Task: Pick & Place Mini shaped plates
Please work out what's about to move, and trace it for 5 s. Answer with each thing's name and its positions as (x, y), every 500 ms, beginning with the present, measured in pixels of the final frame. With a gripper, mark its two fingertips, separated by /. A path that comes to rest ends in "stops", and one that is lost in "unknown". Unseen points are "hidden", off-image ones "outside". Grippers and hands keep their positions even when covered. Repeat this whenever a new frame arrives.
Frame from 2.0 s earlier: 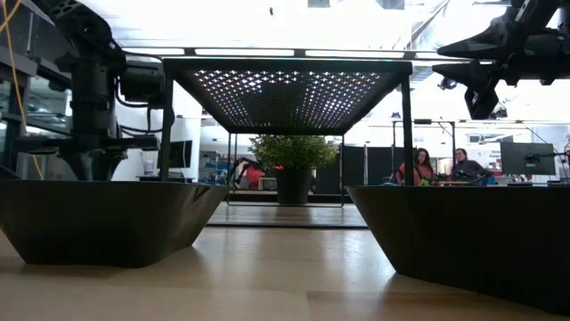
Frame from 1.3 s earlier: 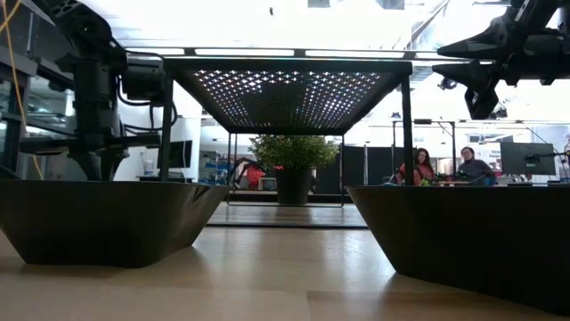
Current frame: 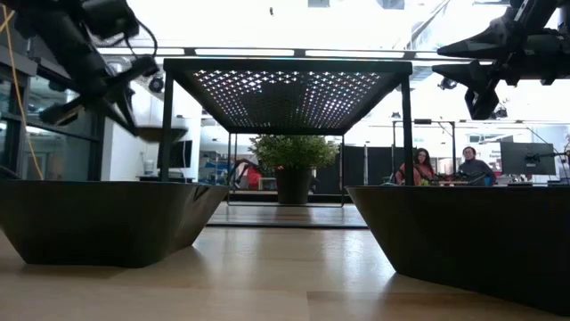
black rounded rectangular mini plate: (161, 135) (174, 65) (199, 49) (227, 45) (225, 54) (231, 50) (239, 52) (248, 54) stops
robot's left gripper: (140, 132)/(140, 132) (159, 68)/(159, 68) (183, 67)/(183, 67) (206, 67)/(206, 67) (203, 70)/(203, 70) (207, 67)/(207, 67) (206, 79)/(206, 78) (222, 78)/(222, 78) (223, 78)/(223, 78) (216, 70)/(228, 61) (210, 47)/(225, 32)
robot's right gripper: (435, 54)/(431, 69) (435, 56)/(431, 70) (435, 61)/(431, 75) (436, 67)/(432, 81) stops

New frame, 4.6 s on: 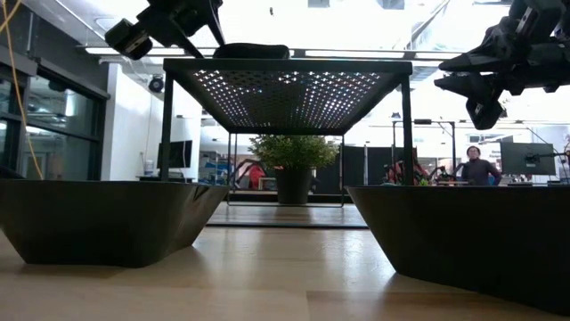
robot's left gripper: (214, 67)/(229, 55) (210, 39)/(223, 24) (198, 6)/outside outside (150, 20)/(151, 3) (136, 35)/(135, 18) (128, 38)/(124, 20) stops
robot's right gripper: (437, 69)/(433, 83) (439, 67)/(434, 81) (447, 57)/(443, 70) (444, 44)/(445, 54) (445, 63)/(449, 69) (420, 95)/(425, 99) (407, 134)/(408, 137) (393, 164)/(390, 165) (382, 189)/(379, 190) (387, 200)/(384, 202) (390, 201)/(387, 202)

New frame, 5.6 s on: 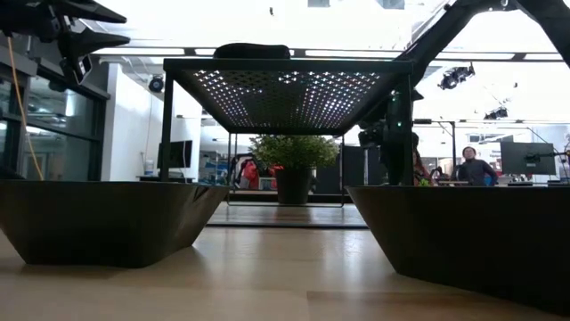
robot's left gripper: (130, 39)/(127, 21) (129, 46)/(126, 29) (128, 48)/(124, 32) stops
robot's right gripper: (392, 190)/(392, 191) (397, 188)/(403, 191) (401, 202)/(409, 204) (394, 203)/(402, 205) (391, 201)/(399, 203) (386, 200)/(394, 203) (380, 201)/(387, 204) (383, 203)/(391, 205) (385, 203)/(392, 205) stops

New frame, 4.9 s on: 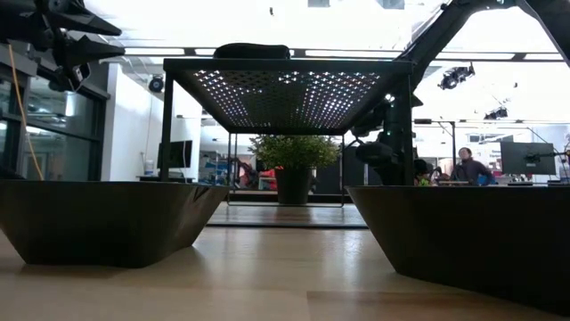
small shallow black plate: hidden hidden hidden hidden hidden (391, 181) (405, 152) (404, 113) hidden (300, 48) hidden
robot's right gripper: (389, 205)/(396, 206) (387, 204)/(394, 206) (386, 205)/(393, 206) (389, 207)/(396, 208) (394, 210)/(395, 210) (403, 189)/(403, 189) (412, 154)/(412, 154) (412, 113)/(412, 113) (378, 80)/(378, 80) (312, 58)/(312, 58) (289, 59)/(289, 59)

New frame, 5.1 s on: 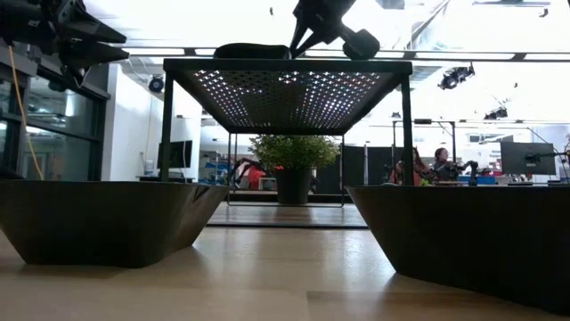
robot's right gripper: (286, 61)/(286, 61) (295, 76)/(295, 76) (299, 77)/(299, 77) (297, 84)/(297, 84) (295, 83)/(297, 84) (292, 82)/(301, 87) (299, 75)/(303, 78) (338, 72)/(340, 73) (396, 72)/(402, 73) (422, 103)/(434, 104) (444, 156)/(455, 157)

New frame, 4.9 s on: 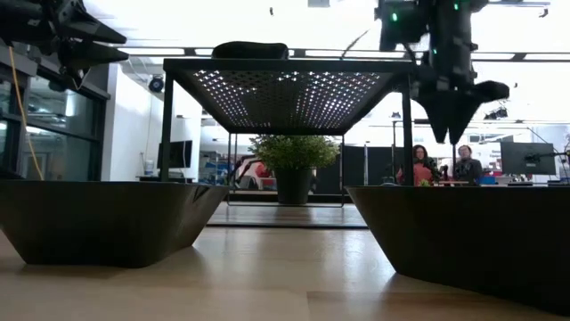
black hexagonal mini plate: hidden hidden hidden hidden hidden hidden hidden hidden (444, 177) (424, 134) (387, 90)
robot's right gripper: (442, 147)/(453, 148) (443, 173)/(452, 174) (428, 180)/(443, 181) (432, 203)/(445, 201) (434, 203)/(442, 202) (436, 203)/(441, 202) (438, 203)/(439, 202) (441, 201)/(442, 201) (430, 171)/(430, 171) (413, 127)/(413, 127) (378, 79)/(378, 79)

